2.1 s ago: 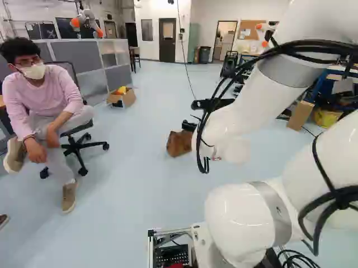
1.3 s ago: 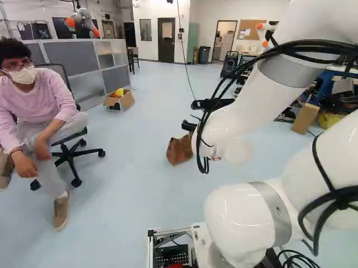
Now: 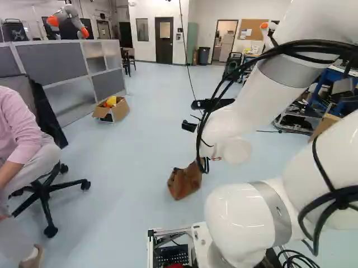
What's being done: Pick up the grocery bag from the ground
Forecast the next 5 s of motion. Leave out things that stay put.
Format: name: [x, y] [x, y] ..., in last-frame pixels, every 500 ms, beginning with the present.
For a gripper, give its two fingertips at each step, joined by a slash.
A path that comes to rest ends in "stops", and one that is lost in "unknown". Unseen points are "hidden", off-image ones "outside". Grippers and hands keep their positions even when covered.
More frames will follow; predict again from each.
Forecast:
robot's right gripper: [184, 122]/[209, 121] [183, 118]/[206, 117] [182, 117]/[204, 116] [181, 121]/[202, 120] [181, 130]/[202, 129] [183, 134]/[203, 133] [186, 143]/[205, 145] [185, 150]/[203, 154] [180, 153]/[195, 162] [181, 157]/[193, 169] [182, 163]/[194, 175]

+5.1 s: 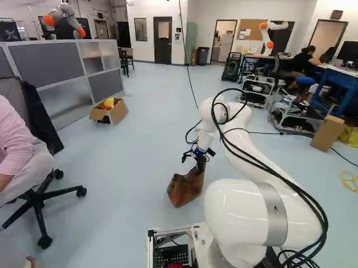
brown paper grocery bag: [186, 185] [186, 185] [186, 185] [186, 185] [186, 184] [187, 183] [192, 182] [201, 180] [204, 175] [201, 167] [198, 159]
robot's right gripper: [182, 164]/[194, 176] [182, 166]/[194, 179] [182, 167]/[193, 179] [186, 173]/[187, 175] [186, 174]/[187, 175] [187, 172]/[188, 172] [190, 171]/[191, 171] [199, 169]/[200, 170] [205, 167]/[205, 167] [206, 159]/[206, 159] [201, 153]/[202, 153]

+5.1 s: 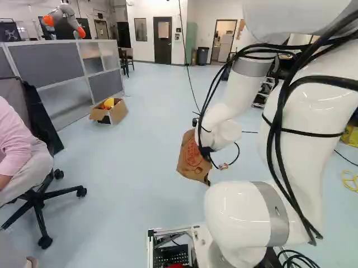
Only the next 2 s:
brown paper grocery bag: [197, 157] [200, 155] [196, 146] [195, 136] [194, 131]
robot's right gripper: [201, 153]/[202, 153] [200, 150]/[201, 150] [198, 142]/[199, 142] [196, 131]/[197, 131] [195, 123]/[196, 123]

